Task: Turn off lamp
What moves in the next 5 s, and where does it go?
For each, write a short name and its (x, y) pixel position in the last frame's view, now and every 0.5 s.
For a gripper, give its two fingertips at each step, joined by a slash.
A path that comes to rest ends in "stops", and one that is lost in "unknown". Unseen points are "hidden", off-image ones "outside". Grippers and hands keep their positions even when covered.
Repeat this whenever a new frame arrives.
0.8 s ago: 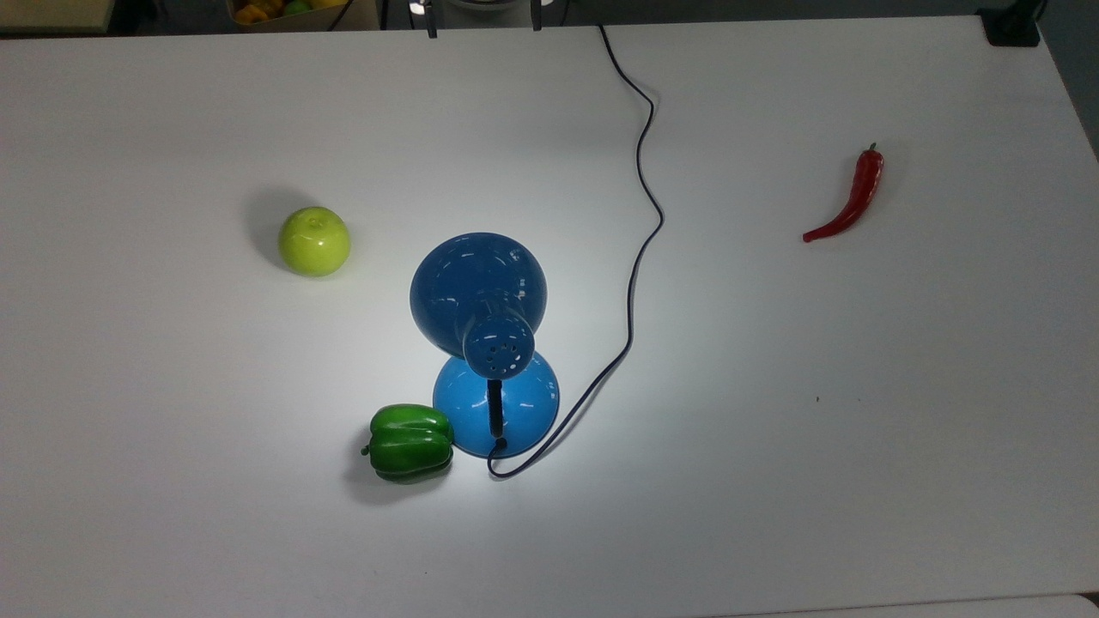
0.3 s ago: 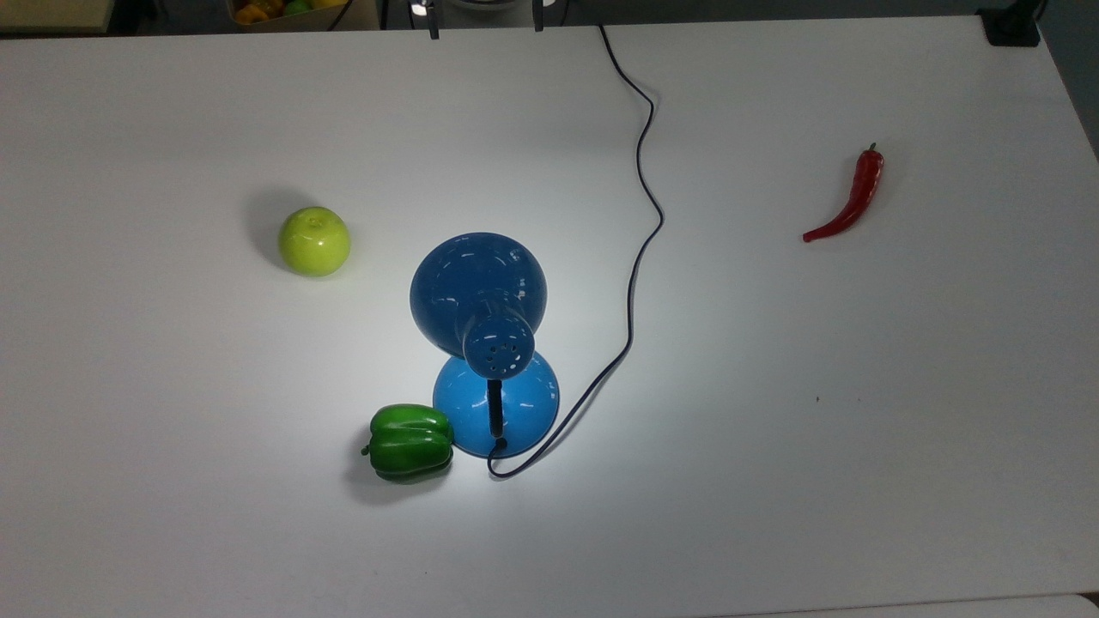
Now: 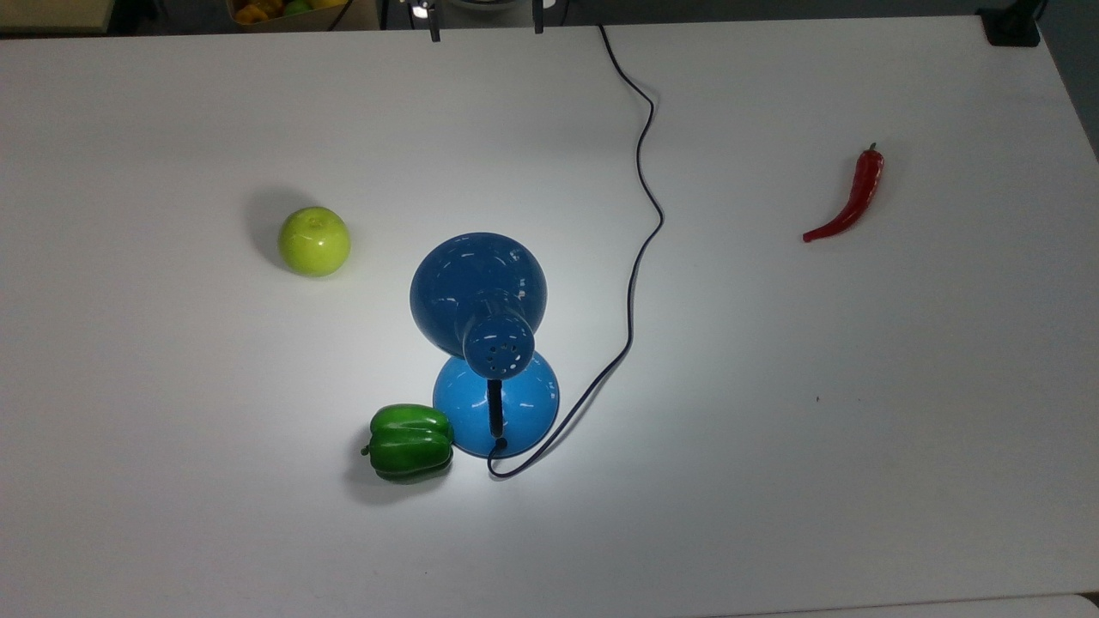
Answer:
black two-finger gripper: (436, 39)/(539, 33) (483, 50)/(501, 49) (491, 62)/(502, 62) (496, 107)/(504, 107) (493, 168)/(501, 168) (492, 224)/(499, 224) (492, 267)/(500, 267) (491, 288)/(498, 288) (488, 306)/(494, 306) (485, 324)/(492, 324) (486, 336)/(493, 336)

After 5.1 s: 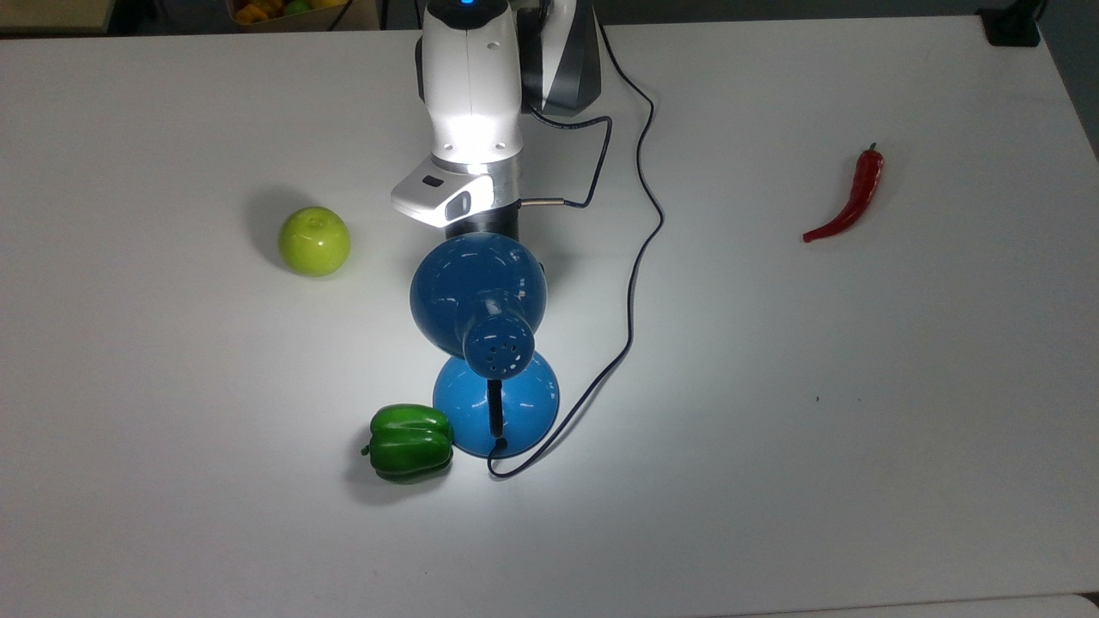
black two-finger gripper: (486, 338)/(493, 338) (487, 349)/(494, 349) (486, 353)/(493, 353) (486, 354)/(493, 354) (477, 327)/(483, 327) (453, 237)/(486, 236) (404, 108)/(492, 108) (385, 26)/(490, 17) (404, 17)/(512, 11) (404, 34)/(511, 20) (404, 45)/(510, 26)

